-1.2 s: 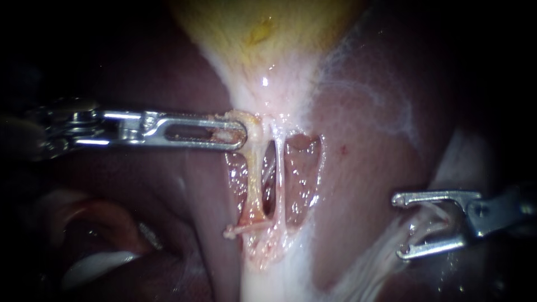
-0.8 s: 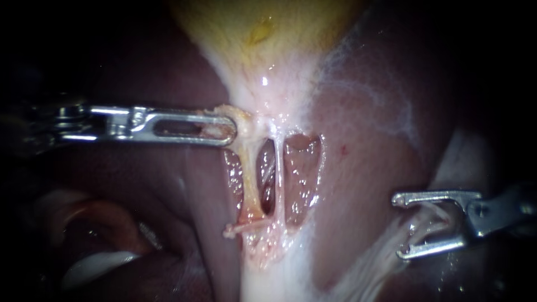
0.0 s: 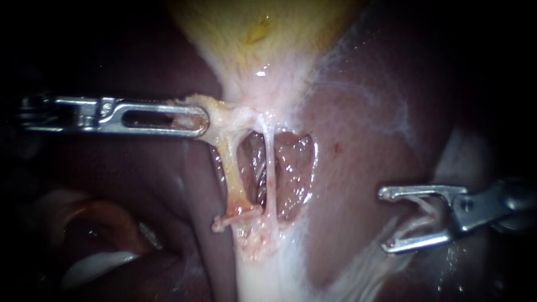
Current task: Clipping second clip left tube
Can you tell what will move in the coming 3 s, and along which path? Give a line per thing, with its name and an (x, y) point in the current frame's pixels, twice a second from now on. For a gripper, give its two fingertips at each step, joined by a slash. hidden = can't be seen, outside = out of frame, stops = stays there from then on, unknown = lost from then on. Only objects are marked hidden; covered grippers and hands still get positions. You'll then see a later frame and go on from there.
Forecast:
white surgical clip: (415, 216) (358, 210) (300, 205) (272, 206) (251, 208) (235, 209) (227, 210)
right gripper: (379, 193)/(383, 247) (326, 189)/(326, 240) (272, 185)/(268, 232) (250, 187)/(243, 231) (229, 192)/(220, 232) (209, 196)/(203, 230) (199, 204)/(196, 221)

